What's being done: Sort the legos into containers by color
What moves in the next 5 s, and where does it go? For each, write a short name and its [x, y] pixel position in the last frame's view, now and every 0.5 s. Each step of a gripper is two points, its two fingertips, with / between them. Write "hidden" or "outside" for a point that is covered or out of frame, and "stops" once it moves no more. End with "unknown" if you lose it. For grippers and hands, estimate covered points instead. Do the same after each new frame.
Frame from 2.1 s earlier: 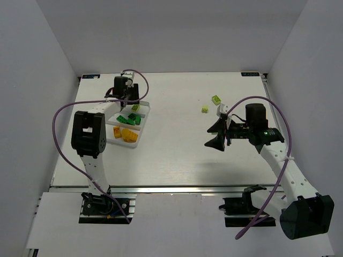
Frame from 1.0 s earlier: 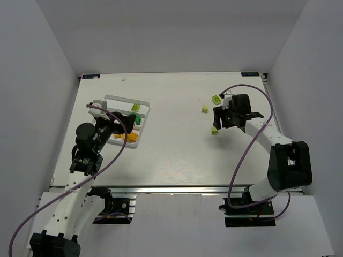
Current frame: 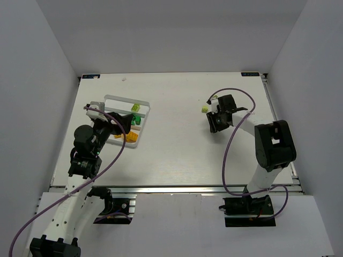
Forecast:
robot's left gripper: [115, 112]/[132, 114] [112, 111]/[129, 114] [108, 110]/[126, 113] [110, 110]/[128, 114] [113, 110]/[129, 114] [144, 117]/[147, 119] [178, 111]/[188, 113] [194, 110]/[205, 112] [198, 107]/[209, 108] [201, 106]/[207, 107] [198, 108]/[204, 109]
robot's right gripper: [211, 131]/[217, 129] [169, 110]/[170, 104] [142, 111]/[144, 105] [139, 110]/[141, 105] [139, 109]/[142, 101] [188, 90]/[190, 88] [221, 111]/[223, 110] [239, 107]/[240, 107] [240, 106]/[241, 106] [239, 107]/[240, 107] [234, 111]/[242, 109]

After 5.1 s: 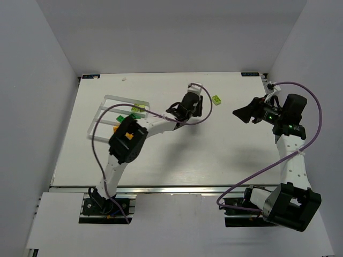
robot's left gripper: [195, 106]/[201, 107] [137, 97]/[143, 96] [122, 105]/[128, 103] [121, 104]/[131, 100] [123, 103]/[132, 101] [120, 106]/[133, 108] [116, 106]/[130, 108] [115, 106]/[129, 108] [111, 105]/[126, 106] [105, 105]/[120, 105] [105, 105]/[120, 105]
robot's right gripper: [233, 111]/[241, 109] [234, 112]/[234, 112] [231, 113]/[232, 113] [226, 115]/[231, 113] [224, 101]/[235, 98] [209, 99]/[220, 93] [212, 104]/[222, 97] [213, 103]/[217, 100] [187, 106]/[190, 102] [139, 97]/[141, 92] [132, 106]/[134, 101]

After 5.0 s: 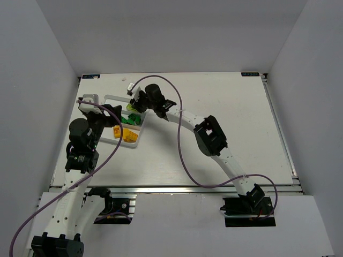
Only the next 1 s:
robot's left gripper: [105, 105]/[120, 105] [105, 105]/[121, 105] [117, 104]/[133, 108]
robot's right gripper: [132, 106]/[135, 101] [130, 106]/[136, 96] [160, 98]/[172, 88]

